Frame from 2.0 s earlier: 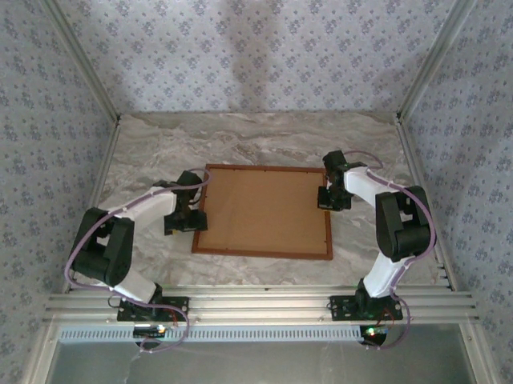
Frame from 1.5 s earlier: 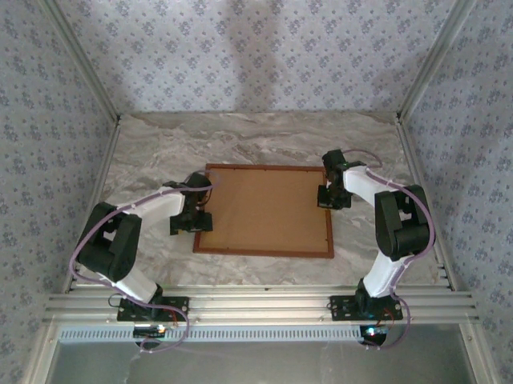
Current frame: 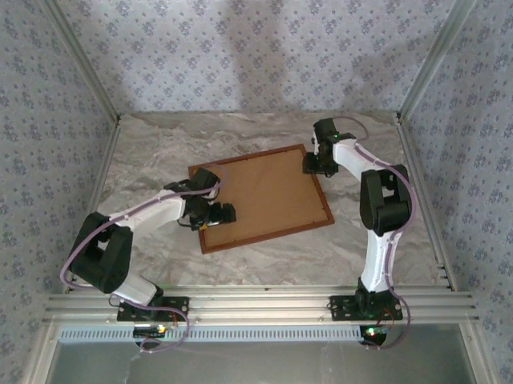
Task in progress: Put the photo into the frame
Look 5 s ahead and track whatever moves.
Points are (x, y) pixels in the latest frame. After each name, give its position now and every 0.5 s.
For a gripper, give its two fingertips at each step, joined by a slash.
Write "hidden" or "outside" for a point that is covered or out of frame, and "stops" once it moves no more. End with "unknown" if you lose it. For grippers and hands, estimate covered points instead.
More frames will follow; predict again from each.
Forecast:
wooden picture frame with photo: (257, 195) (257, 195) (257, 195) (255, 194) (254, 190) (262, 188) (269, 187) (269, 187) (269, 187) (269, 185) (269, 182)
robot's left gripper: (208, 225)/(231, 220) (187, 153)/(211, 145) (190, 154)/(213, 149) (195, 162)/(216, 157) (193, 175)/(213, 169) (206, 195)/(226, 187) (189, 187)/(209, 174) (184, 202)/(202, 187) (185, 202)/(203, 186) (187, 203)/(204, 186) (192, 206)/(206, 188)
robot's right gripper: (308, 170)/(321, 171) (318, 182)/(336, 185) (306, 222)/(323, 229) (300, 216)/(317, 226) (298, 197)/(315, 206) (289, 169)/(307, 173) (250, 205)/(264, 196) (234, 236)/(240, 223) (235, 234)/(237, 228) (238, 230)/(238, 230) (238, 224)/(238, 224)

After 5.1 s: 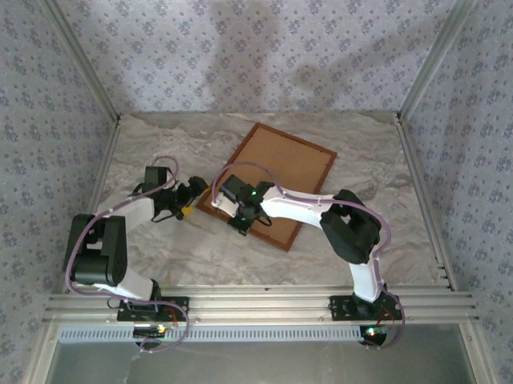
wooden picture frame with photo: (269, 182) (269, 179) (269, 177) (271, 175) (272, 173) (273, 172) (273, 171) (271, 166) (273, 154) (277, 138) (282, 121)
robot's left gripper: (194, 207)/(208, 189) (206, 206)/(217, 189) (211, 200)/(216, 192) (213, 194)/(215, 190) (215, 192)/(217, 188) (216, 190)/(217, 187) (216, 191)/(217, 187) (213, 192)/(222, 175) (180, 187)/(187, 166) (179, 203)/(185, 180) (181, 206)/(187, 183)
robot's right gripper: (237, 223)/(238, 223) (233, 218)/(233, 218) (231, 214)/(231, 214) (230, 211)/(230, 211) (222, 215)/(233, 202) (235, 222)/(243, 204) (248, 215)/(251, 209) (249, 211)/(251, 206) (252, 185)/(254, 180) (262, 134)/(267, 130) (281, 103)/(287, 101)

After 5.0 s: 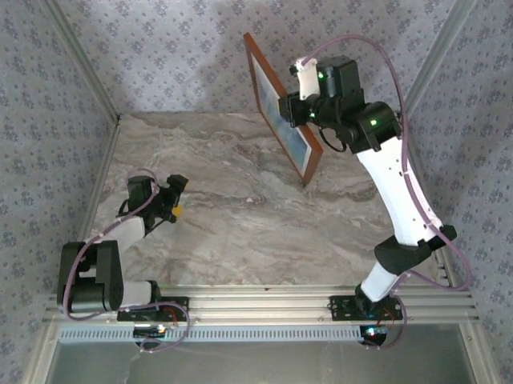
wooden picture frame with photo: (282, 121) (263, 147) (275, 160) (268, 175) (262, 188) (259, 190) (259, 190) (262, 189) stops
robot's left gripper: (181, 206)/(187, 183) (182, 206)/(188, 183) (183, 206)/(189, 183) (182, 204)/(190, 182) (184, 205)/(193, 183) (185, 205)/(196, 185) (190, 195)/(206, 185) (197, 198)/(207, 193) (200, 199)/(215, 192) (159, 183)/(184, 174) (141, 196)/(168, 191)
robot's right gripper: (281, 103)/(287, 101) (294, 102)/(298, 102) (320, 122)/(323, 124) (331, 160)/(333, 162) (323, 191)/(325, 193) (326, 191)/(327, 192) (316, 186)/(326, 189) (317, 186)/(323, 188) (320, 181)/(327, 183) (348, 176)/(365, 181) (350, 182)/(377, 188)

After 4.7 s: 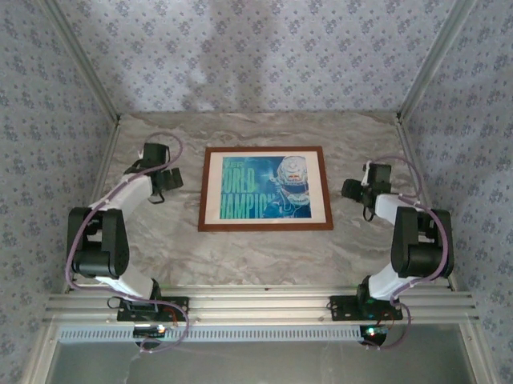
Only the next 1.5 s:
robot's left gripper: (146, 187)/(173, 180) (140, 194)/(167, 190) (141, 188)/(168, 184) (145, 186)/(172, 183)
robot's right gripper: (348, 187)/(366, 192) (345, 184)/(372, 187) (349, 182)/(377, 186) (349, 182)/(377, 186)

